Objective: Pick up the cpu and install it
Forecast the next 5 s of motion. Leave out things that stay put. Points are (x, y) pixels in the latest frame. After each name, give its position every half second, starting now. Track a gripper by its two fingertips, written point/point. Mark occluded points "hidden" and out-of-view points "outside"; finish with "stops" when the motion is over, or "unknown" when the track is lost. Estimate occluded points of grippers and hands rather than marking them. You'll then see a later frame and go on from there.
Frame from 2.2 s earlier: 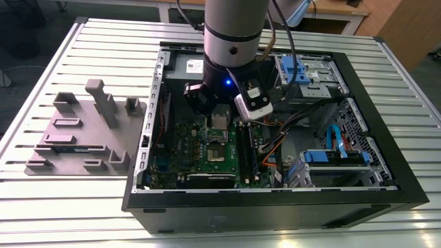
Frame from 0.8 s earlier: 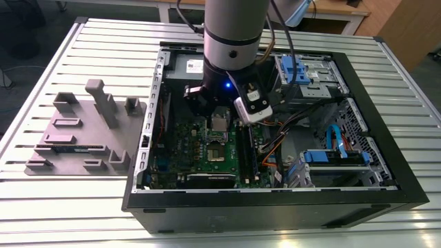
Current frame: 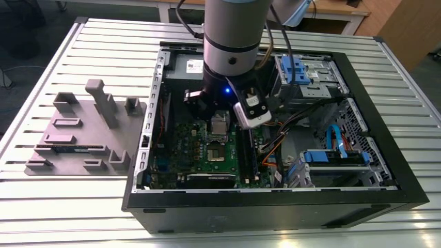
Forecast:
square silver CPU: (218, 128) (218, 131) (218, 135) (218, 138) (218, 141) (217, 143) (217, 145) stops
gripper: (231, 131)/(213, 131) (231, 134)/(213, 133) (231, 137)/(213, 137) (231, 141)/(213, 141) (231, 145)/(213, 145) (230, 147)/(213, 147) (230, 148)/(213, 148) stops

